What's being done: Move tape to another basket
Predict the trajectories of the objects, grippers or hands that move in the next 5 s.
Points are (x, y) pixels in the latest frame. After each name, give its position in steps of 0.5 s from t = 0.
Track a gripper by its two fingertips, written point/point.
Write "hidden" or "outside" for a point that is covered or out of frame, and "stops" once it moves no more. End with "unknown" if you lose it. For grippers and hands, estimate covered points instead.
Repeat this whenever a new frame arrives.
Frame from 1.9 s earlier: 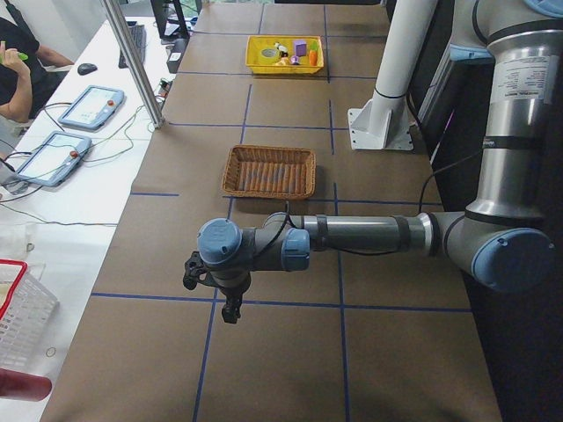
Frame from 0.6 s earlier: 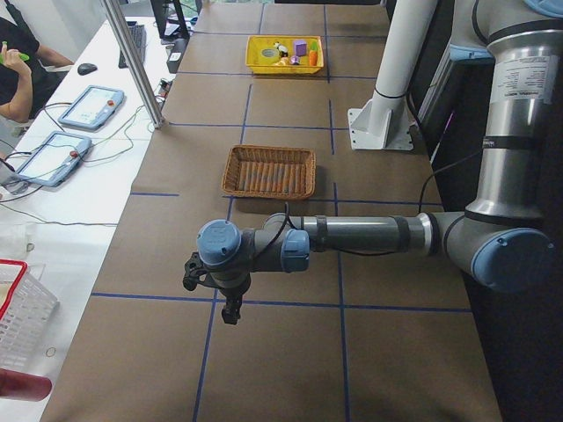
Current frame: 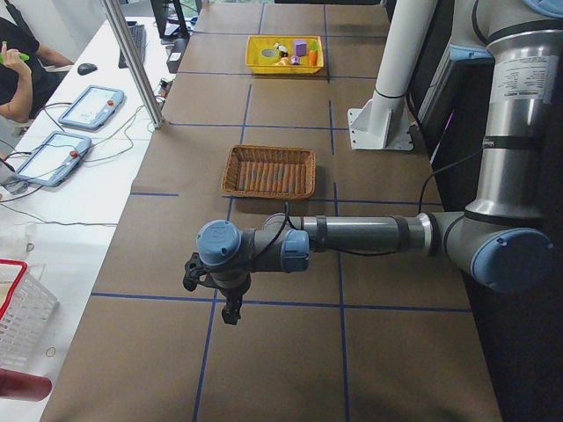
yellow tape roll: (269, 56) (269, 56) (269, 56) (269, 56) (269, 56) (269, 56) (269, 56) (267, 55) (260, 45) (253, 36) (252, 40)
robot's left gripper: (238, 316)/(246, 284) (237, 316)/(246, 283) (237, 316)/(245, 283) (236, 315)/(245, 282) (236, 314)/(245, 281) (235, 313)/(244, 281) (235, 313)/(244, 281) (234, 312)/(243, 280) (233, 311)/(243, 279) (220, 295)/(230, 264) (206, 248)/(213, 221)
robot's right gripper: outside outside (263, 15)/(263, 9) (265, 37)/(264, 29) (266, 50)/(264, 42) (267, 55)/(265, 47) (268, 57)/(266, 50) (266, 56)/(266, 54) (261, 44)/(261, 43) (255, 36)/(255, 36) (254, 41)/(254, 41)

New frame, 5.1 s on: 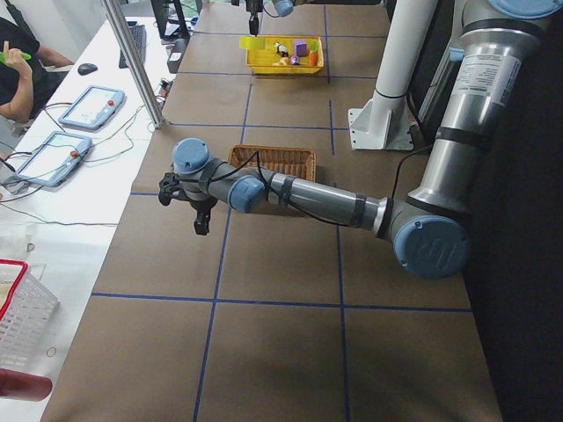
yellow tape roll: (252, 42) (262, 50) (272, 57) (290, 45) (301, 42) (306, 44) (311, 46) stops
robot's left gripper: (207, 233)/(212, 206) (224, 181)/(222, 156) (252, 139)/(246, 116) (276, 100)/(267, 76) (288, 72)/(277, 50) (298, 55)/(285, 35) (303, 52)/(290, 33) (305, 51)/(292, 32) (306, 51)/(293, 32) (304, 46)/(297, 36) (302, 43)/(299, 38)
robot's right gripper: (254, 45)/(255, 45) (261, 63)/(262, 64) (274, 66)/(276, 68) (294, 57)/(295, 61) (303, 50)/(304, 54) (309, 55)/(310, 59) (312, 58)/(313, 62) (314, 61)/(316, 65) (314, 62)/(316, 66) (313, 57)/(316, 68) (312, 52)/(317, 70)

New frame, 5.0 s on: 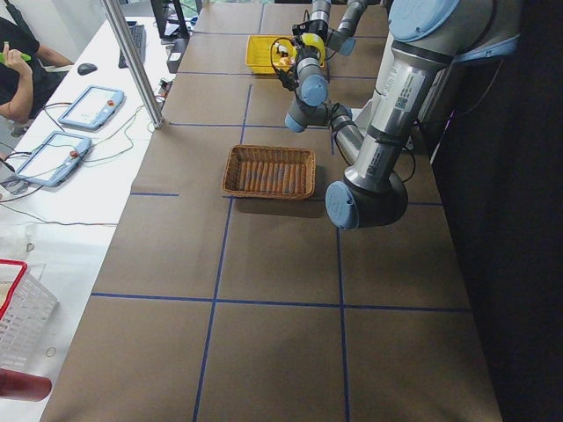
yellow tape roll: (310, 49) (298, 66) (286, 82) (276, 97) hidden hidden hidden (268, 165) (271, 169) (275, 175) (276, 177)
robot's left gripper: (302, 43)/(299, 38) (291, 48)/(287, 43) (276, 70)/(273, 64) (270, 92)/(268, 86) (263, 112)/(262, 107) (261, 130)/(261, 124) (258, 143)/(258, 138) (264, 157)/(265, 152) (279, 165)/(280, 160) (279, 170)/(280, 166) (275, 170)/(279, 158)
robot's right gripper: (312, 52)/(317, 70) (312, 52)/(316, 70) (301, 56)/(303, 71) (282, 68)/(282, 74) (263, 70)/(261, 66) (253, 60)/(251, 50) (247, 37)/(243, 26) (244, 20)/(241, 11) (245, 13)/(242, 6) (246, 11)/(243, 4) (253, 2)/outside

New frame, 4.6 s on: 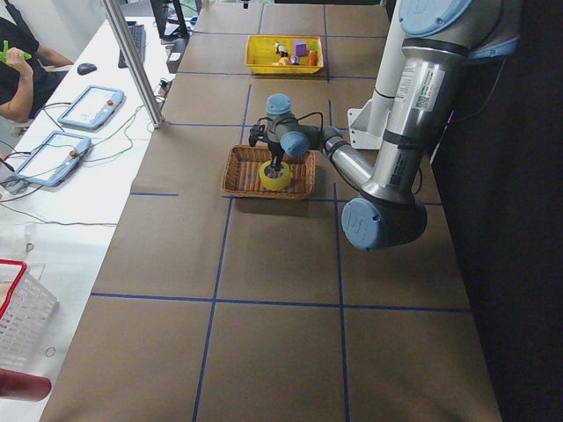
robot's left gripper: (278, 171)/(280, 166) (274, 170)/(278, 156) (261, 170)/(266, 152) (230, 189)/(239, 168) (224, 236)/(233, 210) (229, 276)/(238, 247) (234, 308)/(241, 276) (254, 326)/(258, 293) stops
robot's right gripper: (246, 10)/(243, 3) (255, 1)/outside outside outside (278, 0)/outside stops

